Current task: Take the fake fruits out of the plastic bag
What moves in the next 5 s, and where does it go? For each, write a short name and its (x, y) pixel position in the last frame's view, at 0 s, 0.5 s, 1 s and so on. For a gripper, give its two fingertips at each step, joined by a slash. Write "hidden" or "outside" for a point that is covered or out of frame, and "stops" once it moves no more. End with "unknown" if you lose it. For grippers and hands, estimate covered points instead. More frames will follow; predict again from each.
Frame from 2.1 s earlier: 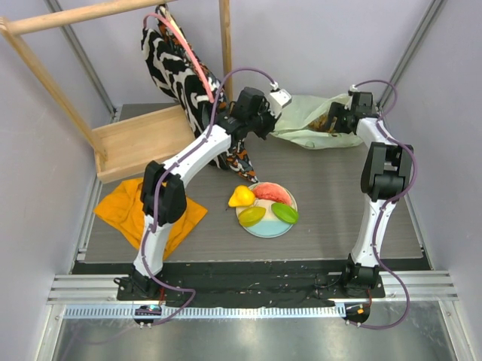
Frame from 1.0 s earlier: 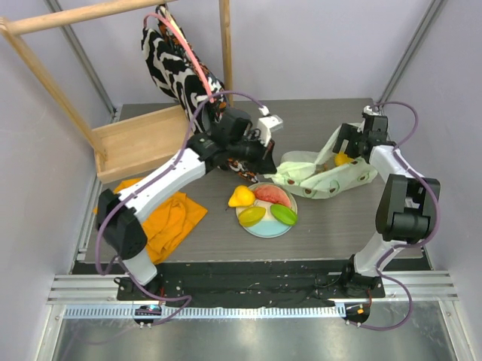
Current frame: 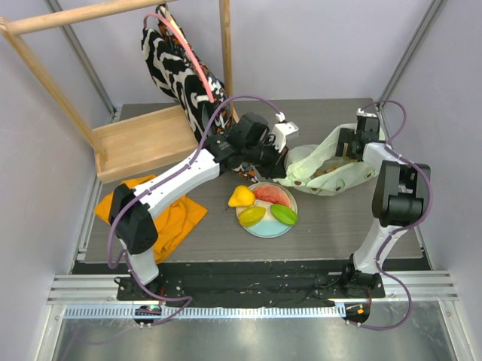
pale green plastic bag: (330, 164) (324, 150) (321, 155) (320, 163) (324, 157) (328, 149) (324, 144) (327, 153) (327, 151) (330, 142) (331, 148)
yellow lemon: (347, 153) (344, 134) hidden (346, 151) (345, 146) (342, 138) (331, 136) (343, 149) (337, 155) (300, 189) (274, 219)
bunch of tan longans: (328, 170) (331, 153) (331, 157) (330, 164) (331, 157) (329, 147) (322, 142) (329, 161) (330, 158) (330, 151) (329, 154)
robot's left gripper: (286, 176)/(286, 176) (282, 178)/(282, 178) (290, 170)/(290, 170) (266, 185)/(266, 185) (279, 166)/(279, 166) (286, 172)/(286, 173) (288, 172)/(288, 172) (284, 179)/(284, 179) (276, 173)/(276, 173) (274, 152)/(274, 152) (270, 162)/(270, 162)
robot's right gripper: (342, 154)/(367, 157) (347, 139)/(355, 140) (344, 148)/(347, 148) (337, 186)/(349, 186) (345, 158)/(363, 160) (339, 137)/(363, 142) (326, 132)/(343, 134) (329, 144)/(347, 145) (331, 141)/(350, 140) (284, 204)/(289, 182) (265, 230)/(261, 209)

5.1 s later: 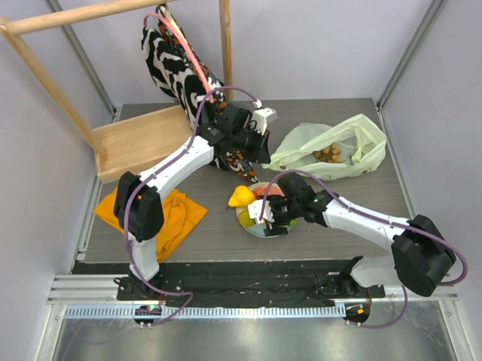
pale green plastic bag: (331, 149) (329, 149) (325, 152) (319, 153) (311, 149) (303, 143) (286, 143) (287, 139) (295, 135) (298, 129) (300, 132)
dark red apple: hidden hidden hidden hidden (291, 140) hidden hidden hidden (284, 140) (270, 192) (267, 206)
bunch of tan longans: (329, 154) (327, 156) (323, 159) (315, 158) (306, 159) (298, 156) (285, 150) (284, 148) (286, 147) (288, 143) (288, 144)
robot's left gripper: (270, 161)/(270, 161) (270, 160)/(270, 160) (263, 166)/(263, 166) (267, 148)/(267, 148) (274, 153)/(274, 153) (279, 152)/(279, 152) (279, 157)/(279, 158) (278, 158)/(278, 158) (265, 132)/(265, 132) (261, 125)/(262, 125) (260, 131)/(260, 131)
robot's right gripper: (265, 230)/(261, 210) (267, 219)/(266, 191) (314, 140)/(314, 140) (314, 152)/(314, 152) (296, 143)/(319, 137) (274, 140)/(293, 139) (250, 135)/(266, 135) (254, 134)/(267, 134) (282, 133)/(296, 128) (273, 203)/(280, 184) (269, 216)/(272, 196)

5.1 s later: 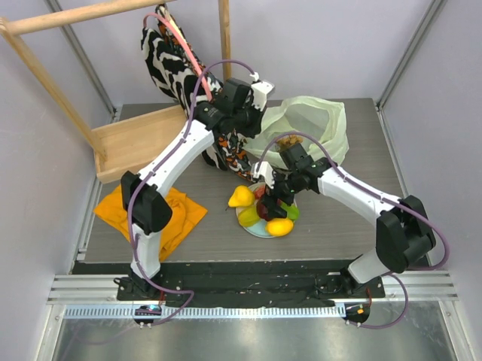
pale green plastic bag: (300, 132) (300, 131) (295, 137) (295, 137) (293, 135) (312, 142) (321, 159) (312, 162) (289, 146) (280, 148) (279, 148)
bunch of tan longans: (288, 144) (294, 141) (285, 147) (284, 147) (288, 135) (293, 135) (295, 135) (298, 119) (281, 160) (270, 200) (268, 215)
robot's left gripper: (260, 130)/(260, 131) (261, 130)/(261, 130) (262, 142)/(262, 142) (264, 146)/(264, 146) (263, 145)/(263, 145) (267, 136)/(267, 136) (267, 130)/(267, 130) (264, 120)/(264, 120) (244, 93)/(263, 100) (246, 104)/(265, 112) (246, 104)/(265, 112)
robot's right gripper: (268, 216)/(272, 195) (269, 188)/(279, 163) (287, 147)/(304, 135) (285, 148)/(303, 137) (293, 138)/(297, 136) (307, 130)/(311, 127) (309, 148)/(313, 144) (315, 109)/(320, 105) (293, 156)/(296, 152) (275, 195)/(275, 191) (277, 202)/(276, 198)

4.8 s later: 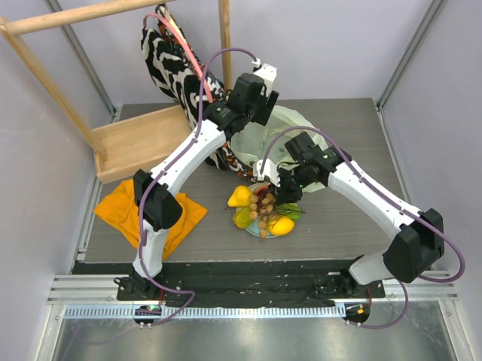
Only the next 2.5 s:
pale green plastic bag: (279, 148) (279, 149) (279, 149) (287, 147) (319, 112) (329, 111)
bunch of tan longans: (270, 213) (267, 217) (264, 221) stops
robot's left gripper: (246, 103)/(265, 112) (248, 105)/(266, 113) (249, 105)/(268, 113) (253, 94)/(272, 106) (247, 105)/(271, 123) (181, 168)/(205, 185)
robot's right gripper: (277, 202)/(276, 198) (276, 211)/(274, 190) (289, 192)/(297, 166) (302, 165)/(319, 154) (319, 124)/(343, 118) (326, 165)/(352, 167)

